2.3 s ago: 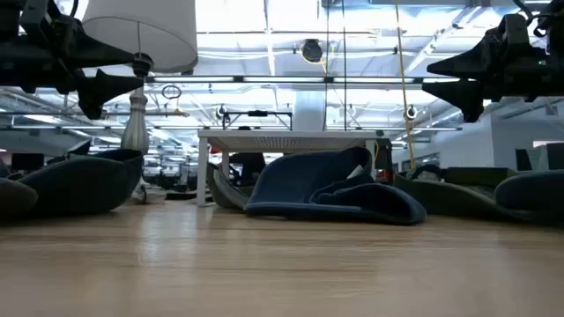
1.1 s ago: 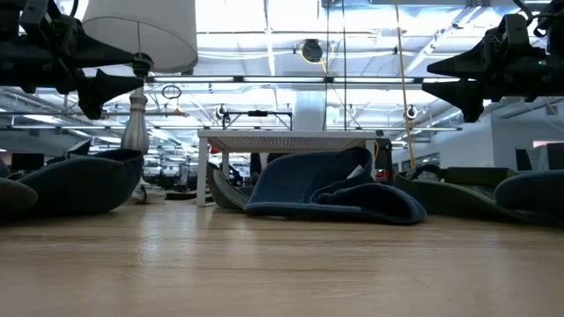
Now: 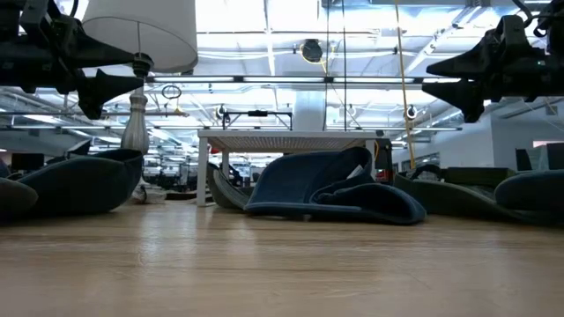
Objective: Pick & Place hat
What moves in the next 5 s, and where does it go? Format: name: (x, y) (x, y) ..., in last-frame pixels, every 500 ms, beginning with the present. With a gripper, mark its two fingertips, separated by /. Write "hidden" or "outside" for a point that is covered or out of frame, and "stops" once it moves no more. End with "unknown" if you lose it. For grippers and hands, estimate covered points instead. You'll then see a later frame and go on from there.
robot's right gripper: (426, 80)/(422, 97) (425, 73)/(422, 89) (427, 43)/(426, 62) (423, 26)/(432, 44) (428, 14)/(444, 28) (441, 11)/(465, 21) (426, 25)/(450, 33) (409, 45)/(430, 52) (408, 83)/(432, 88) (368, 122)/(396, 140) (372, 154)/(400, 170)

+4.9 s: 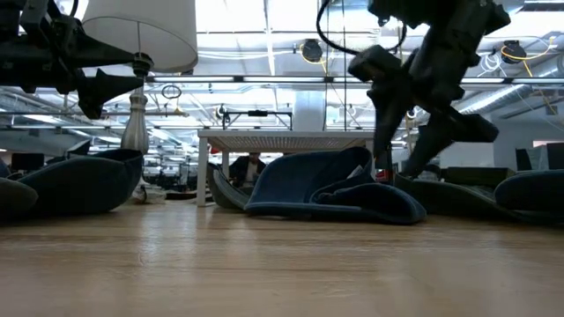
blue denim cap: (331, 188) (332, 188) (333, 189) (336, 191) (337, 191) (345, 188) (351, 185) (352, 178) (339, 141) (328, 101) (363, 143)
robot's right gripper: (379, 153)/(407, 169) (358, 165)/(387, 187) (363, 171)/(392, 191) (380, 214)/(413, 230) (411, 231)/(416, 232) (401, 184)/(402, 184) (385, 142)/(385, 142) (388, 115)/(388, 115) (383, 42)/(383, 42) outside outside

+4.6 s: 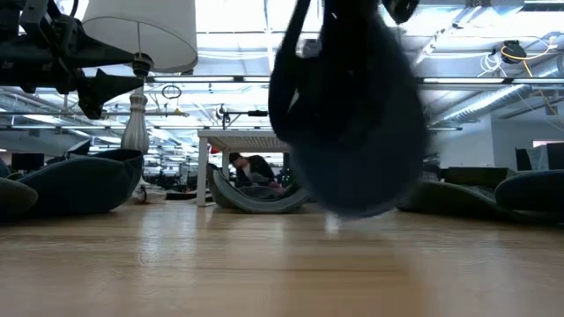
blue denim cap: (349, 106) (367, 152) (377, 180) (377, 180) (377, 180) (371, 166) (340, 92) (308, 18) hidden hidden hidden
robot's left gripper: (144, 81)/(134, 57) (144, 81)/(134, 57) (143, 81)/(135, 56) (143, 83)/(135, 54) (143, 84)/(135, 53) (142, 82)/(132, 50) (141, 77)/(131, 43) (138, 45)/(122, 8) (154, 9)/outside outside outside
robot's right gripper: outside outside outside (356, 29)/(361, 54) (393, 98)/(397, 114) (397, 147)/(398, 158) (397, 140)/(397, 141) (357, 24)/(357, 25) outside outside outside

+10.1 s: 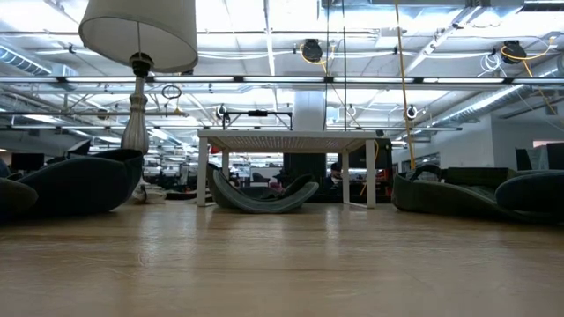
blue denim cap: hidden hidden (345, 22) (308, 48) (271, 73) (252, 95) (258, 105) (260, 110) (258, 109) (262, 110) (263, 111)
robot's right gripper: outside outside outside outside (250, 27)/(251, 30) (253, 60)/(254, 62) (262, 73)/(263, 75) (269, 93)/(273, 98) (268, 77)/(277, 90) (278, 85)/(288, 97) (286, 81)/(299, 95)

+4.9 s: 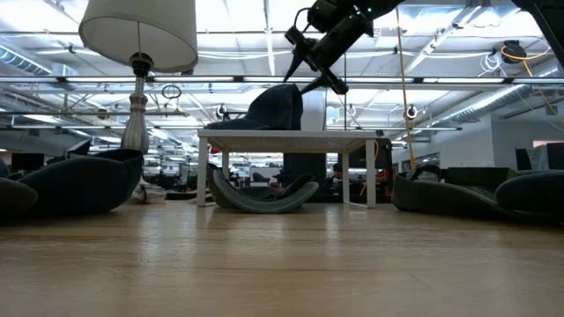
robot's right gripper: (285, 83)/(297, 95) (310, 87)/(326, 97) (298, 126)/(306, 131) (287, 114)/(288, 115) (314, 93)/(314, 93) (375, 30)/(375, 30) (459, 20)/(464, 29) (494, 36)/(510, 53) outside outside outside

